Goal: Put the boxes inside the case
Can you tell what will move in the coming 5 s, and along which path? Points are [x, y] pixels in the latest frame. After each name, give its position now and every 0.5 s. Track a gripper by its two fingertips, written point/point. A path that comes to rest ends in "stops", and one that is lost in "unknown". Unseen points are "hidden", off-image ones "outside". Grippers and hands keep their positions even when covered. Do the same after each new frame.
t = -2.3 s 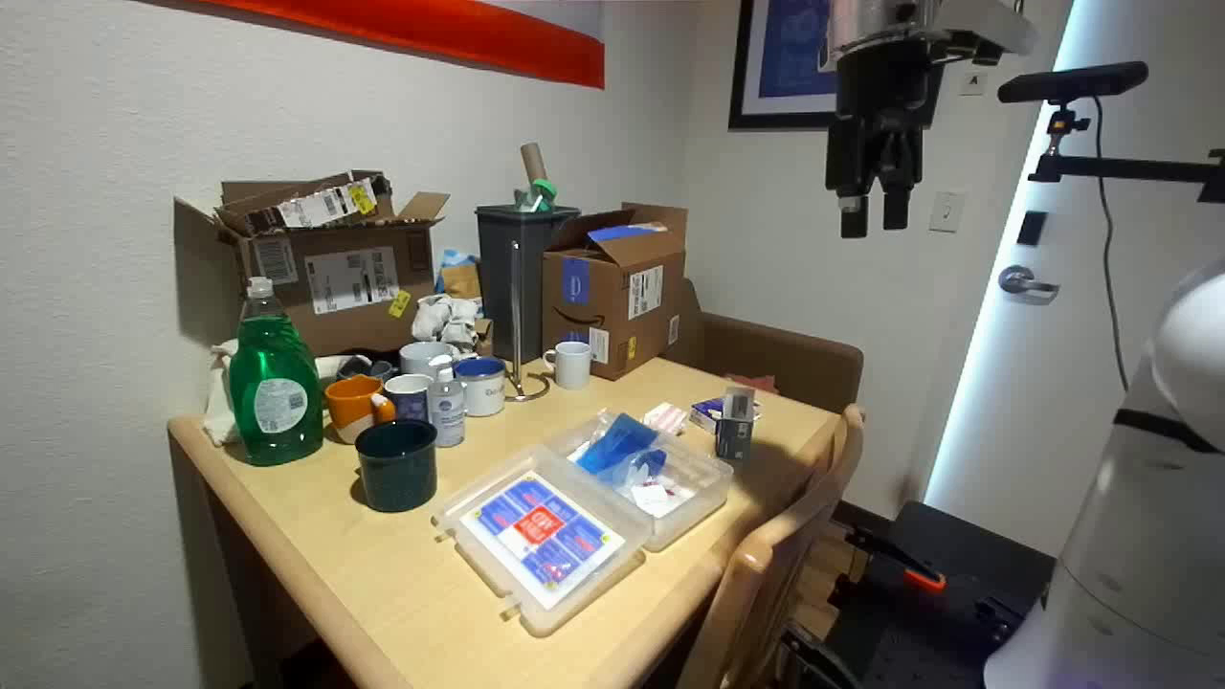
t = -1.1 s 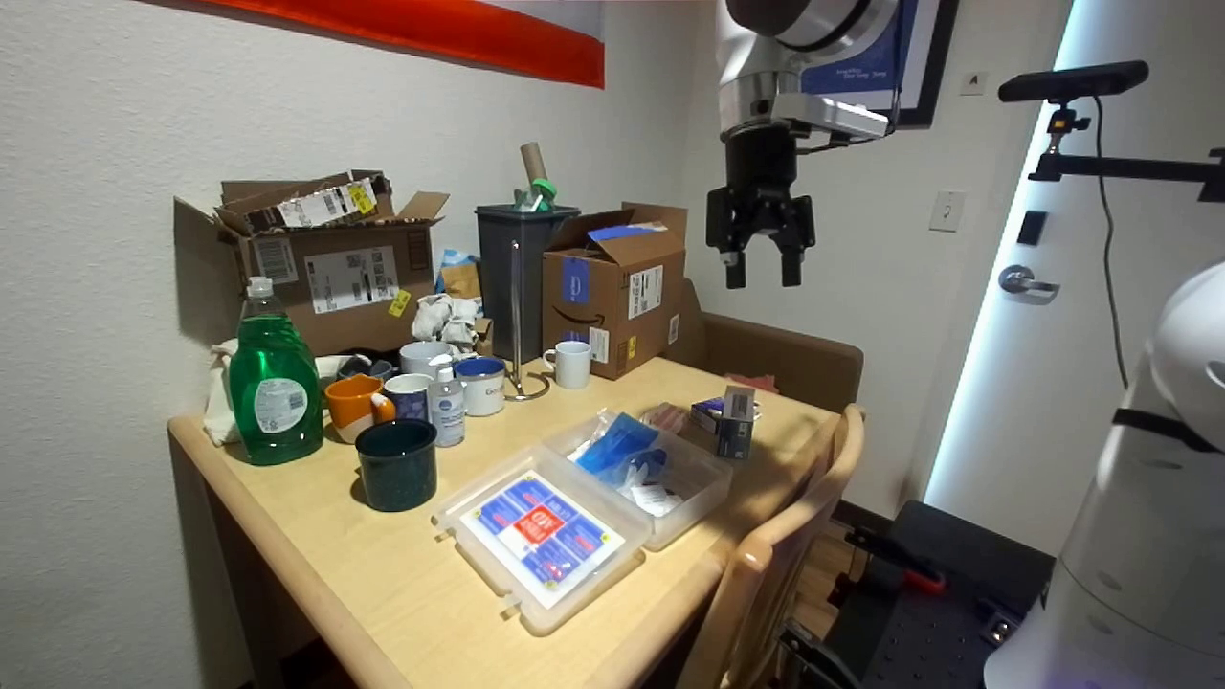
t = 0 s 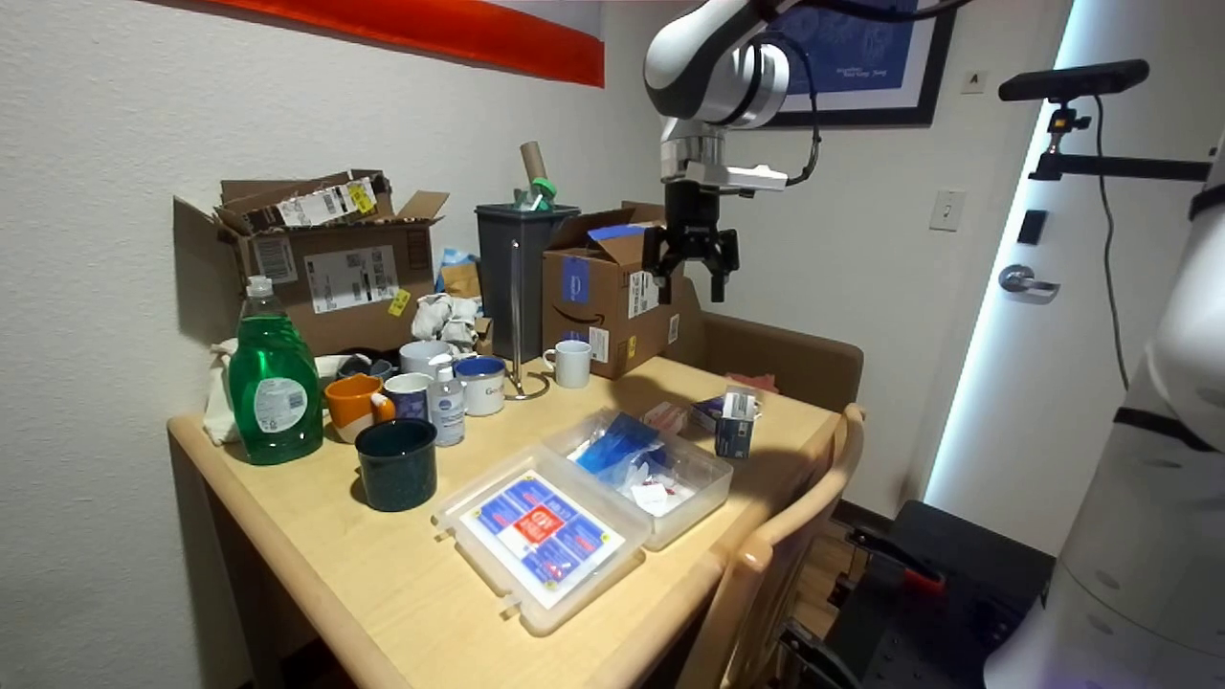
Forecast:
red and white packet: [666, 417] [666, 417] [666, 417] [666, 417] [666, 417] [665, 417] [663, 415] [657, 403] [645, 378] [634, 353] [618, 350]
gripper: [714, 303]/[666, 305] [704, 301]/[658, 306] [691, 341]/[650, 347] [689, 365]/[652, 372] [680, 396]/[644, 403] [686, 406]/[650, 412] [670, 423]/[653, 426] [658, 401]/[654, 402] [648, 345]/[644, 346] [638, 333]/[634, 333] [620, 354]/[616, 353]

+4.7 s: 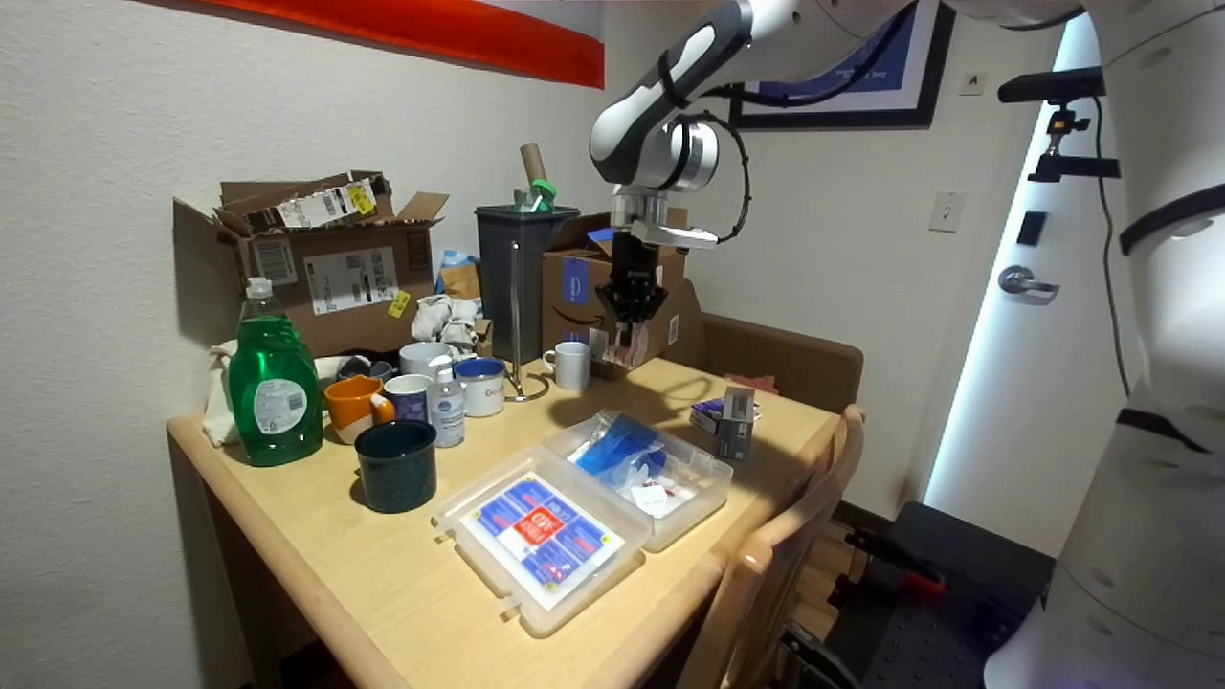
red and white packet: [626, 346] [612, 352] [612, 352] [600, 379] [595, 419] [591, 442] stops
gripper: [630, 344]/[626, 344] [616, 350]/[612, 349] [618, 349]/[614, 349] [605, 375]/[601, 375] [600, 416]/[596, 416] [596, 442]/[592, 442] [598, 441]/[578, 442] [607, 415]/[562, 417] [626, 387]/[583, 393] [665, 353]/[626, 363] [688, 354]/[647, 360]

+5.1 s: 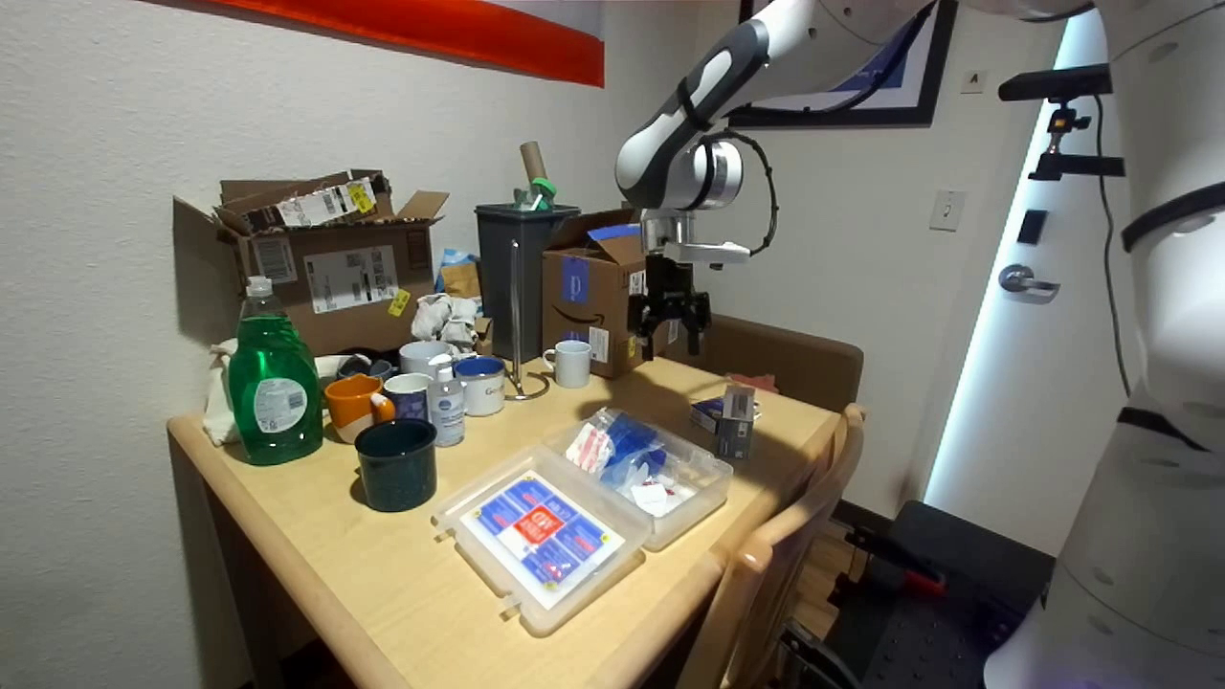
gripper: [690, 356]/[649, 361] [694, 362]/[651, 362] [696, 362]/[654, 362] [722, 356]/[679, 356] [737, 373]/[695, 372] [746, 377]/[705, 376] [760, 386]/[720, 381] [757, 387]/[717, 382] [752, 388]/[717, 384] [763, 398]/[732, 392] [771, 406]/[744, 392]

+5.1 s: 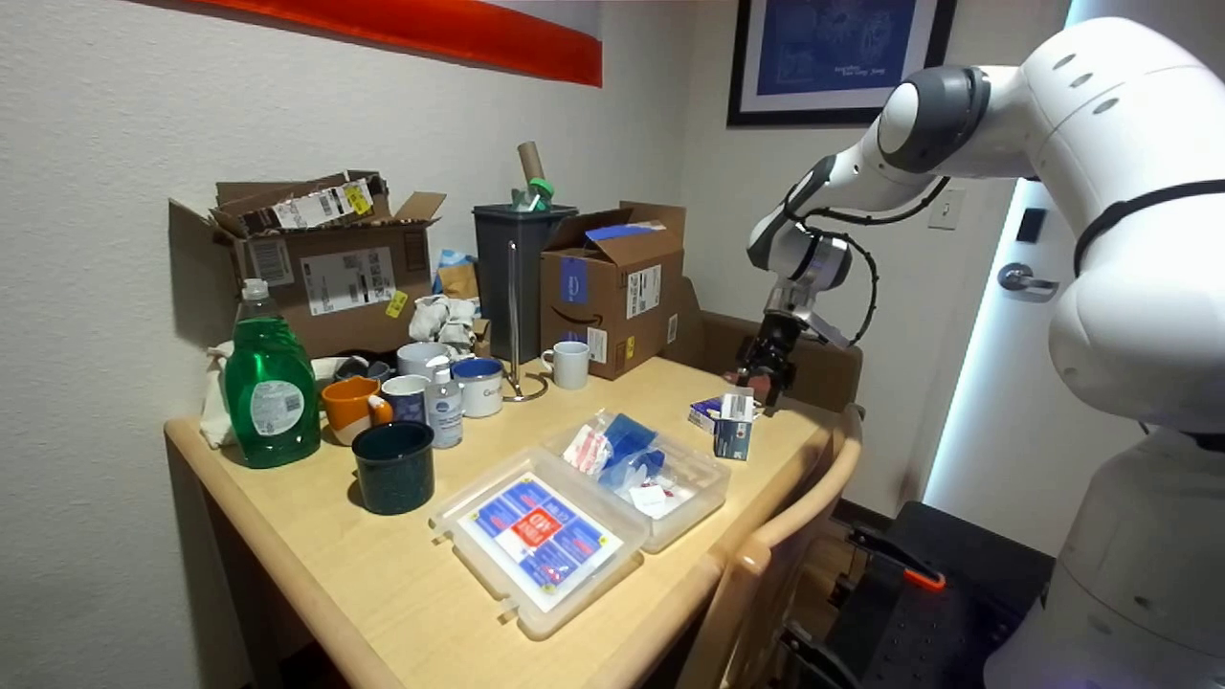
small purple box: [722, 411] [717, 413] [714, 413] [706, 413] [698, 413] stops
gripper: [769, 406]/[742, 391] [759, 408]/[736, 390] [756, 413]/[735, 395] [746, 410]/[737, 402] [735, 390]/[734, 389] [725, 375]/[721, 372] [738, 400]/[721, 387] [742, 416]/[719, 398] [735, 414]/[713, 395] [725, 412]/[707, 396] [716, 409]/[711, 404]

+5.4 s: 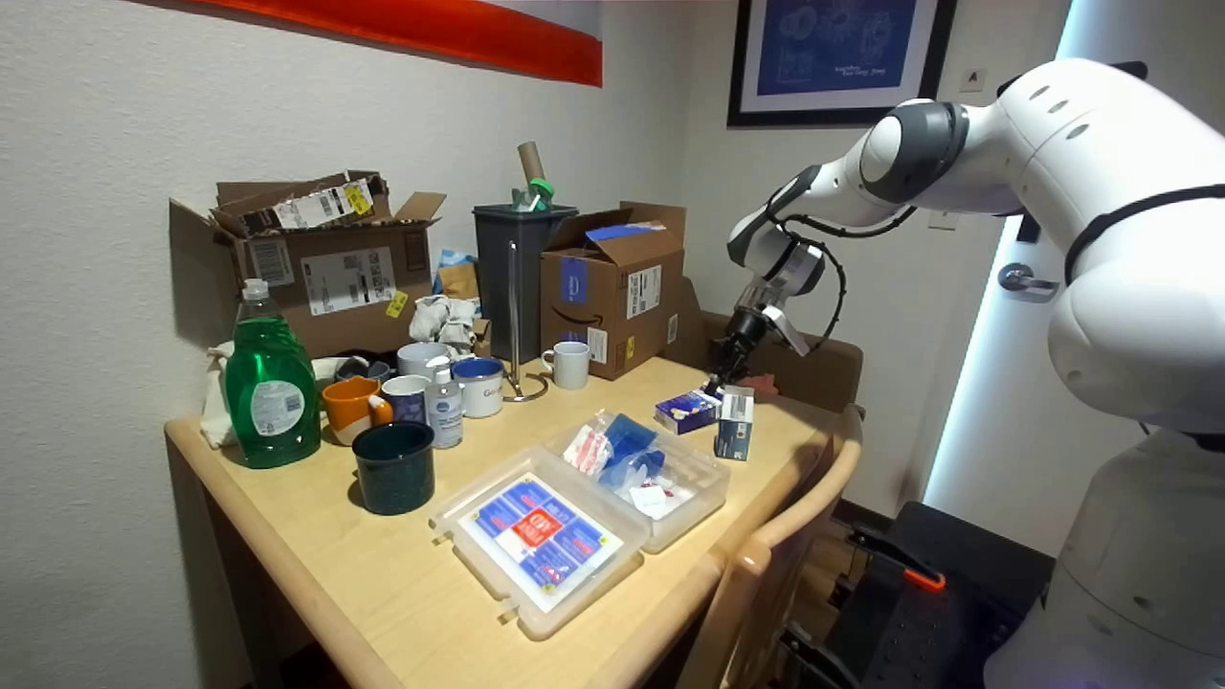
small purple box: [689, 410] [684, 398] [680, 391] stops
gripper: [711, 396]/[710, 396] [701, 374]/[700, 373] [687, 360]/[685, 359] [684, 352]/[682, 351] [680, 339]/[679, 339] [689, 340]/[676, 340] [699, 346]/[667, 347] [703, 356]/[668, 360] [697, 378]/[662, 383] [683, 379]/[647, 385] [681, 381]/[662, 384]

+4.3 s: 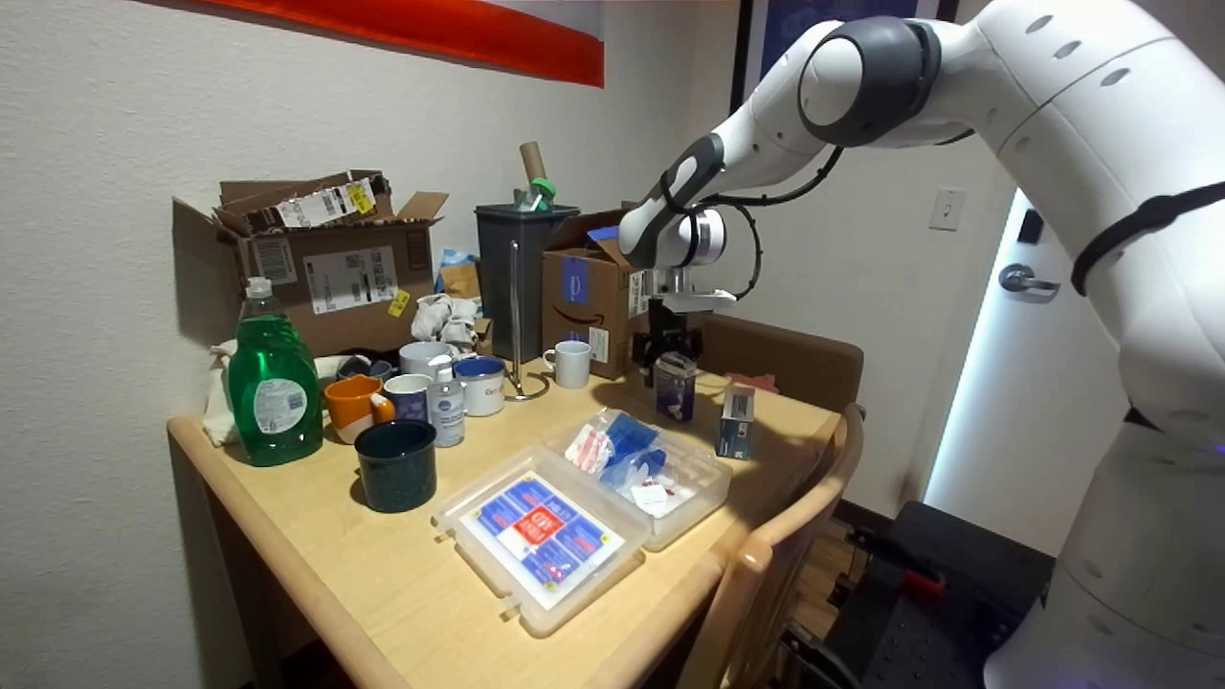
small purple box: [674, 387] [675, 385] [674, 383] [678, 369] [687, 353] [690, 349] [681, 356] [680, 357] [653, 365] [627, 374] [604, 390]
gripper: [687, 381]/[651, 387] [681, 381]/[653, 385] [678, 380]/[666, 382] [674, 367]/[671, 368] [683, 346]/[680, 347] [684, 343]/[681, 344] [675, 352]/[672, 353] [675, 353]/[673, 354] [658, 359]/[655, 361] [622, 368]/[619, 369] [597, 388]/[595, 389]

